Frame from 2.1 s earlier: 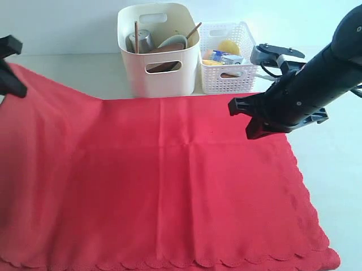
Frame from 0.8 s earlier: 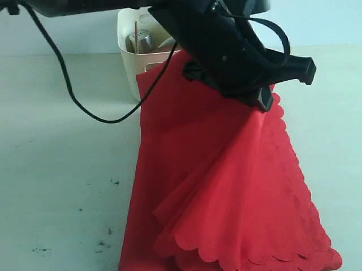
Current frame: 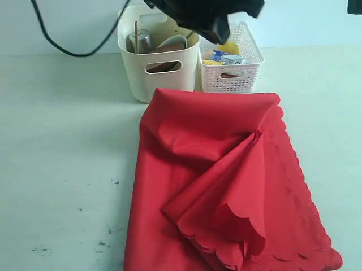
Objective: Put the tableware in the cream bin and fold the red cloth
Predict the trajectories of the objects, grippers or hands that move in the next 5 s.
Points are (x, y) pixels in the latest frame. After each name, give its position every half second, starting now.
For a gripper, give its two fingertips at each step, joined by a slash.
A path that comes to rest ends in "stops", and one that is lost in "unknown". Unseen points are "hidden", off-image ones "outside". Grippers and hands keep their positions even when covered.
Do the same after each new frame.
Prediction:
red cloth: (226, 186) (226, 186) (226, 186) (226, 186) (217, 193) (207, 200) (200, 203) (195, 200) stops
robot's left gripper: (235, 36)/(239, 36) (159, 142)/(159, 143) (167, 182)/(168, 182) (176, 224)/(177, 225) (163, 258)/(164, 258) outside outside (151, 135)/(152, 135) (138, 135)/(139, 135) (164, 166)/(164, 166) (164, 171)/(164, 171)
robot's right gripper: (348, 5)/(348, 5) (266, 69)/(267, 69) (198, 139)/(198, 139) (216, 167)/(216, 167) (239, 178)/(239, 178) (233, 149)/(233, 149) (208, 178)/(208, 178) (217, 189)/(218, 189) (217, 167)/(217, 167) (213, 147)/(213, 147) (207, 187)/(207, 186)

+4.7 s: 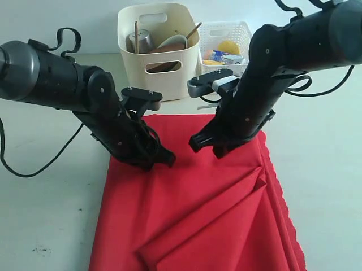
red cloth: (195, 200) (195, 200) (195, 200) (195, 200) (195, 200) (195, 200) (204, 199) (226, 197) (285, 184) (300, 180) (317, 172)
robot's left gripper: (163, 172)/(163, 172) (164, 171)/(164, 171) (164, 171)/(165, 171) (164, 171)/(165, 171) (164, 170)/(165, 171) (165, 169)/(165, 169) (168, 138)/(168, 138) (72, 72)/(72, 72) (47, 91)/(47, 92) stops
robot's right gripper: (215, 155)/(215, 155) (217, 211)/(218, 211) (238, 152)/(238, 152) (223, 210)/(223, 210) (237, 137)/(237, 137) (248, 242)/(248, 242) (252, 149)/(252, 149) (226, 197)/(227, 197) (325, 157)/(325, 157) (263, 165)/(264, 165) (326, 149)/(326, 149)

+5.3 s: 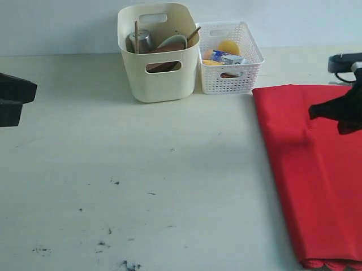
red cloth: (325, 167) (326, 159) (333, 136) (326, 133) (322, 134) (321, 130) (318, 117) (310, 98) stops
robot's left gripper: (45, 91)/(46, 91) (44, 90)/(45, 90) (44, 90)/(45, 90) (44, 90)/(45, 90) (44, 90)/(45, 90) (44, 90)/(45, 90) (44, 90)/(45, 90) (44, 90)/(45, 90) (34, 79)/(35, 79) outside outside
robot's right gripper: (342, 129)/(343, 129) (352, 161)/(352, 161) outside (358, 139)/(358, 140) (346, 128)/(346, 128) (349, 134)/(349, 134) (341, 123)/(341, 123) (303, 100)/(303, 100) (323, 59)/(324, 59) outside outside

